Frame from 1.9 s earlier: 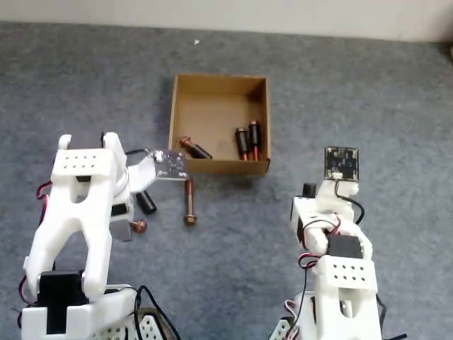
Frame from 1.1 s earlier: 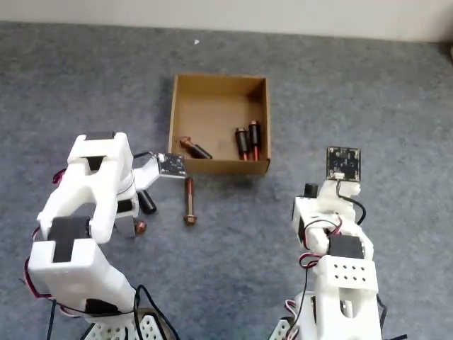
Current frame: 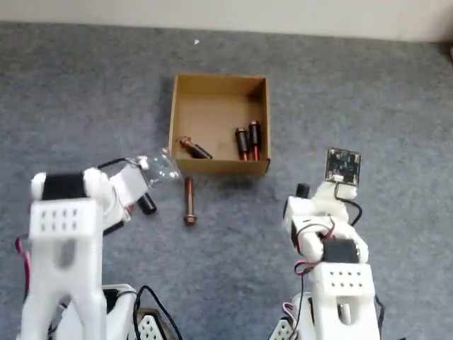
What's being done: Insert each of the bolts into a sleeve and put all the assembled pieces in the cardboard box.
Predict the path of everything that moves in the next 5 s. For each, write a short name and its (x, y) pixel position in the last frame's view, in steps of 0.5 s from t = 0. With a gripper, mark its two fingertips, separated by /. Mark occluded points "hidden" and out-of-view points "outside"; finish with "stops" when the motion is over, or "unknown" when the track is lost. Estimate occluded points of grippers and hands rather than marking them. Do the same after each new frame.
copper bolt: (115, 209) hidden (110, 159) (152, 153) (185, 147) (199, 163) (188, 155) (198, 157) (193, 157) (195, 165) (201, 169)
black sleeve: (302, 194) (275, 177) (212, 190) (207, 188) (203, 187) (214, 183) (212, 181) (214, 183) stops
left gripper: (110, 204)/(115, 213) (88, 177)/(101, 183) (103, 154)/(118, 148) (141, 149)/(158, 143) (171, 144)/(191, 137) (185, 159)/(206, 153) (173, 151)/(193, 145) (182, 154)/(205, 148) (177, 154)/(200, 148) (181, 162)/(202, 156) (187, 166)/(209, 160)
right gripper: (292, 198)/(309, 198) (265, 181)/(282, 179) (206, 198)/(219, 187) (200, 196)/(215, 183) (195, 195)/(211, 179) (205, 191)/(219, 175) (203, 187)/(219, 175) (204, 190)/(220, 175) stops

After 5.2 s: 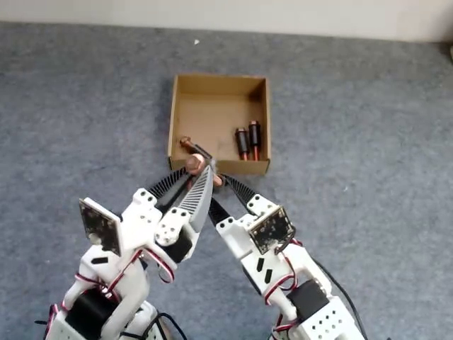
copper bolt: (204, 171) (211, 179) (223, 182) (236, 184) (245, 192) (247, 159) (247, 134) (239, 139) (224, 144) (219, 145) (219, 145)
black sleeve: (216, 183) (216, 186) (226, 186) (236, 186) (245, 194) (247, 161) (247, 135) (239, 138) (224, 144) (219, 145) (219, 145)
left gripper: (190, 167)/(212, 162) (201, 175)/(220, 174) (186, 180)/(200, 180) (171, 186)/(180, 186) (141, 183)/(150, 181) (126, 179)/(135, 177) (99, 175)/(107, 173) (66, 170)/(73, 168) (50, 173)/(56, 171) (34, 178)/(39, 175) (30, 179)/(35, 177)
right gripper: (206, 191)/(222, 175) (209, 195)/(226, 180) (217, 191)/(236, 177) (226, 187)/(246, 175) (234, 194)/(254, 183) (237, 161)/(256, 154) (237, 135)/(255, 130) (237, 138)/(256, 132) (222, 140)/(247, 131) (160, 170)/(182, 157) (133, 203)/(153, 187)

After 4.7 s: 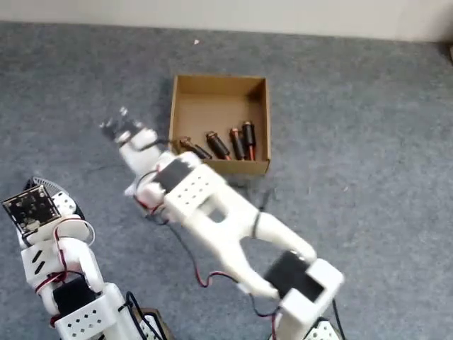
copper bolt: hidden hidden hidden (190, 202) (190, 202) (190, 202) (190, 202) (190, 202) (182, 201) (172, 198) (166, 195)
left gripper: (30, 179)/(35, 177) (30, 179)/(35, 177) (30, 179)/(35, 177) (30, 179)/(35, 177) (39, 176)/(44, 174) (92, 183)/(117, 181) (137, 190)/(166, 195) (166, 197)/(190, 202) (174, 198)/(190, 200) (167, 196)/(178, 195) (161, 196)/(169, 190)
right gripper: (127, 191)/(148, 174) (137, 210)/(156, 195) (148, 202)/(164, 189) (159, 193)/(172, 183) (233, 197)/(248, 190) (280, 207)/(296, 204) (289, 208)/(305, 206) stops

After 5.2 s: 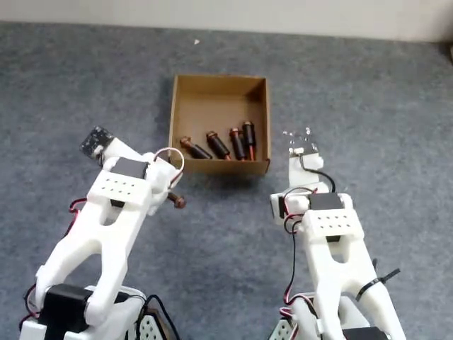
copper bolt: (163, 193) (169, 196) (169, 196) (169, 196) (169, 196) (171, 193) (175, 188) hidden hidden (189, 145) (215, 146)
black sleeve: hidden hidden hidden hidden hidden hidden hidden hidden (285, 196) (260, 198) (248, 199)
left gripper: (159, 196)/(165, 188) (156, 195)/(181, 173) (145, 185)/(193, 182) (147, 181)/(164, 212) (161, 184)/(165, 212) (169, 184)/(170, 204) (175, 182)/(173, 193) (174, 178)/(177, 189) (171, 164)/(181, 170) (182, 148)/(196, 149) (210, 147)/(224, 147)
right gripper: (290, 208)/(305, 205) (290, 207)/(306, 205) (294, 207)/(310, 205) (294, 207)/(310, 205) (294, 207)/(310, 205) (294, 207)/(310, 205) (294, 207)/(310, 205) (293, 201)/(309, 199) (275, 197)/(292, 193) (251, 199)/(268, 192) (238, 200)/(255, 189)

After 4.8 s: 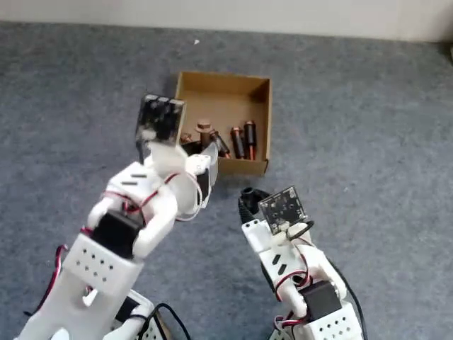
copper bolt: (205, 142) (229, 152) (230, 152) (230, 161) (227, 164) (226, 165) (224, 165) (224, 165) (229, 178) (242, 181) (255, 184)
black sleeve: (250, 200) (245, 198) (242, 195) (240, 196) (239, 196) (238, 197) (236, 198) (236, 198) (236, 198) (246, 195) (257, 192)
left gripper: (200, 143)/(215, 143) (224, 153)/(238, 153) (224, 152)/(239, 152) (223, 161)/(238, 162) (219, 164)/(235, 164) (217, 165)/(234, 165) (216, 165)/(232, 165) (216, 165)/(232, 165) (222, 178)/(239, 174) (196, 179)/(222, 176) (171, 180)/(205, 177)
right gripper: (240, 200)/(257, 191) (234, 200)/(251, 188) (232, 198)/(247, 183) (231, 200)/(245, 184) (230, 200)/(245, 184) (228, 202)/(242, 185) (226, 203)/(240, 186) (226, 203)/(240, 186) (227, 204)/(241, 186) (238, 198)/(253, 183) (248, 192)/(265, 180)

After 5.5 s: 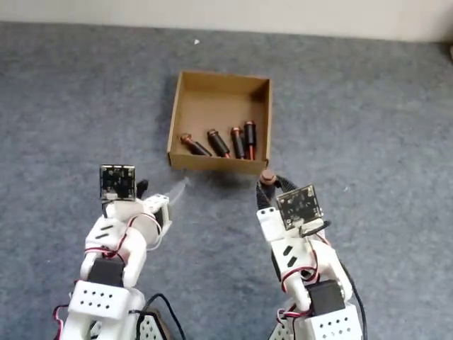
copper bolt: (268, 186) (269, 183) hidden hidden (256, 143) stops
black sleeve: (268, 189) (269, 186) hidden hidden (256, 144) stops
left gripper: (145, 181)/(188, 178) (141, 176)/(157, 175) (139, 174)/(145, 174) (139, 174)/(145, 174) (139, 174)/(145, 174) (139, 174)/(145, 174) (139, 174)/(145, 174) (140, 176)/(147, 176) (140, 189)/(147, 190) (139, 202)/(147, 203) (139, 215)/(147, 217)
right gripper: (258, 186)/(277, 178) (259, 183)/(278, 173) (252, 152)/(271, 144) (247, 136)/(265, 130) (249, 139)/(267, 133) (254, 157)/(268, 150) (259, 179)/(266, 177) (261, 182)/(268, 180) (265, 201)/(272, 199) (268, 220)/(276, 218) (272, 239)/(280, 237)

